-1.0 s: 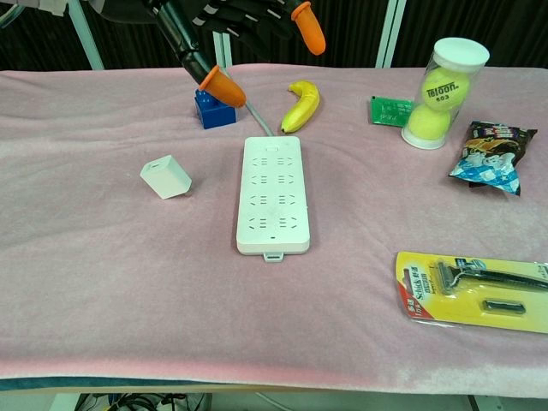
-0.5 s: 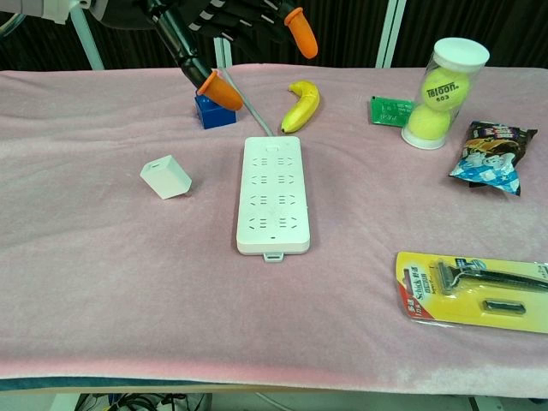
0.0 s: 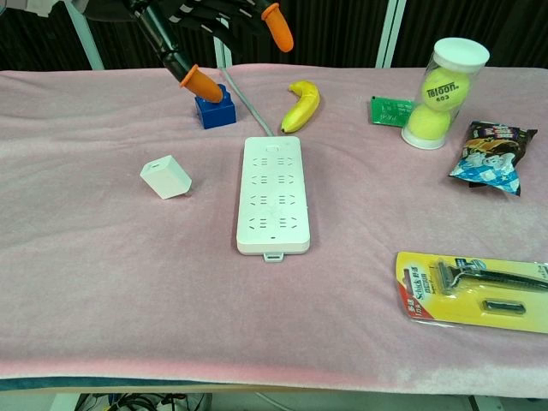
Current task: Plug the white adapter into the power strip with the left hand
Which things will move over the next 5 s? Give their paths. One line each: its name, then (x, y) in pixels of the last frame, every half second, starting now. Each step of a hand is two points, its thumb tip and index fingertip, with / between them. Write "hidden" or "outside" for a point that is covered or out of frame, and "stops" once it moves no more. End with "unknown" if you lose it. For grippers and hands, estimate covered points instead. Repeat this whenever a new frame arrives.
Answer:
white adapter: (166, 177) (166, 177) (166, 177) (166, 177) (166, 177) (167, 177) (169, 176) (207, 135) (240, 138) (249, 157) (250, 157)
robot hand with orange fingertips: (220, 98)/(288, 50) (130, 128)/(186, 79) (112, 163)/(149, 119) (134, 175)/(163, 141) (158, 186)/(182, 157) (160, 181)/(175, 164) (164, 180)/(172, 163) (202, 138)/(214, 120) (235, 140)/(248, 122) (246, 159)/(259, 142) (247, 160)/(260, 143)

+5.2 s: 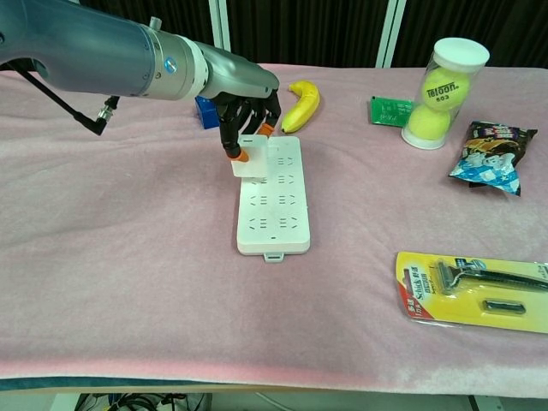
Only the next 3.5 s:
white adapter: (250, 157) (254, 159) (262, 160) (260, 162) (262, 164) stops
white power strip: (273, 196) (276, 196) (280, 195) (280, 195) (284, 195) stops
robot hand with orange fingertips: (247, 160)/(260, 143) (252, 164)/(265, 147) (263, 167)/(276, 149) (264, 174)/(278, 156) (268, 179)/(281, 162) (270, 181)/(290, 159) (249, 168)/(296, 124) (198, 117)/(250, 63)

